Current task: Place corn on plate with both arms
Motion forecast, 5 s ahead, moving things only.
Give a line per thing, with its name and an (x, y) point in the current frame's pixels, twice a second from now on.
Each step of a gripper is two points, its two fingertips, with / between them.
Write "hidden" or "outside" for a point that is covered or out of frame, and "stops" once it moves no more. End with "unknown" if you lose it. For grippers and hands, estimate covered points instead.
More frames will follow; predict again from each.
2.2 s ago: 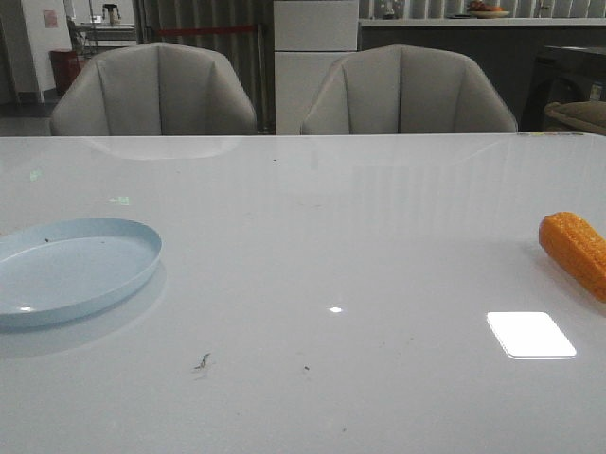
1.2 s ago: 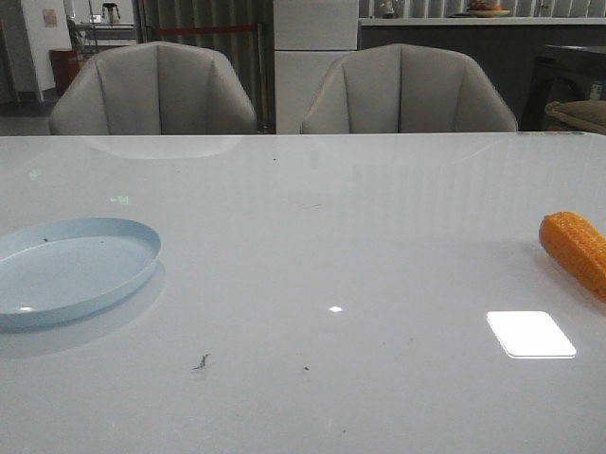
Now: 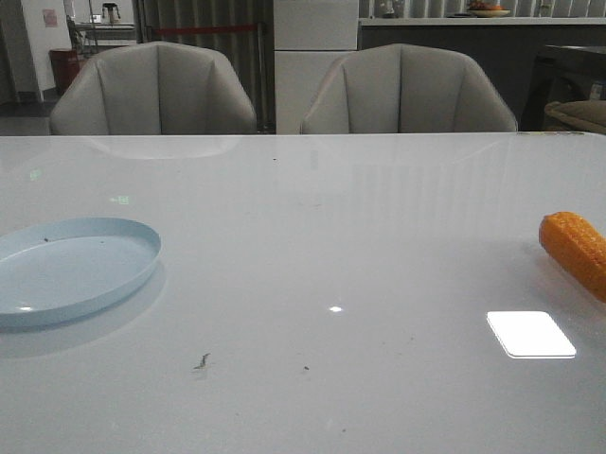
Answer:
light blue plate: (57, 271) (57, 271) (57, 271) (61, 260) (79, 210) (98, 160) (178, 169) (301, 219) (315, 274) (313, 284) (313, 284)
robot's left gripper: outside outside outside outside outside outside (111, 115)/(121, 110) (218, 189)/(229, 187) (226, 247)/(241, 246) (222, 215)/(255, 215) outside

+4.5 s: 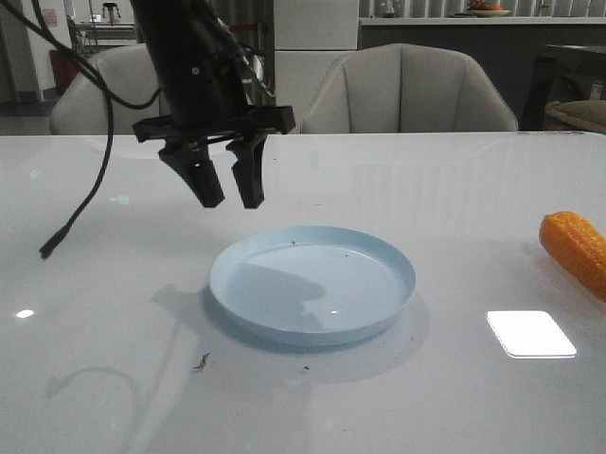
orange corn cob: (586, 258) (586, 258) (586, 258) (586, 258) (586, 258) (561, 231) (459, 178) (359, 187) (327, 261) (323, 271) (323, 271)
robot's left gripper: (222, 214)/(255, 214) outside outside stops
robot's right gripper: outside outside outside outside (588, 199)/outside (563, 213)/outside (444, 94)/(488, 97) (315, 181)/(357, 177) (291, 219)/(340, 211) (301, 46)/(359, 51) outside

